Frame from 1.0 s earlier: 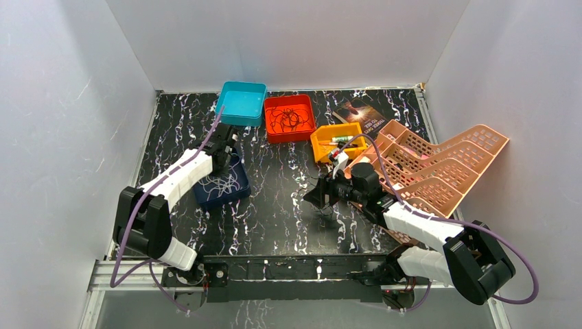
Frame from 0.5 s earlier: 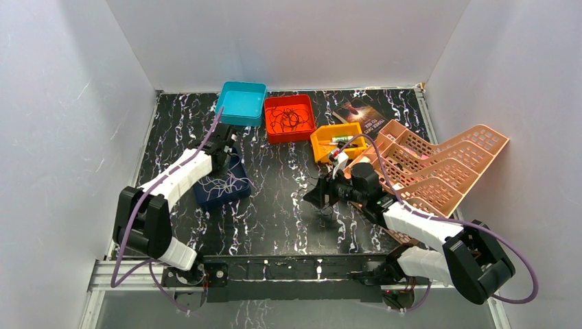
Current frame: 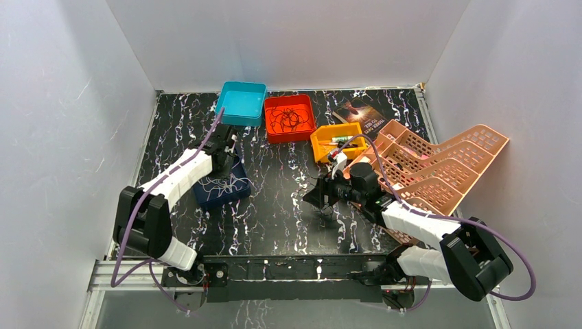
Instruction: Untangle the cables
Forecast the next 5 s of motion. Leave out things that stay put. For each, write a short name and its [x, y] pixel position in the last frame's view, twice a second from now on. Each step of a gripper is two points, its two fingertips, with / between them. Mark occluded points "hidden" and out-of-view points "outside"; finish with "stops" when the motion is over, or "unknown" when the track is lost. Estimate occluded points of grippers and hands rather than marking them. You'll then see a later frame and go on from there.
robot's left gripper: [213, 176]/[220, 178] [208, 169]/[221, 171] [246, 171]/[258, 175] [252, 183]/[263, 187] [252, 182]/[253, 183] [243, 179]/[243, 179] [223, 177]/[223, 177] [221, 183]/[221, 183] [220, 189]/[220, 189] [215, 177]/[224, 179] [210, 165]/[225, 167]

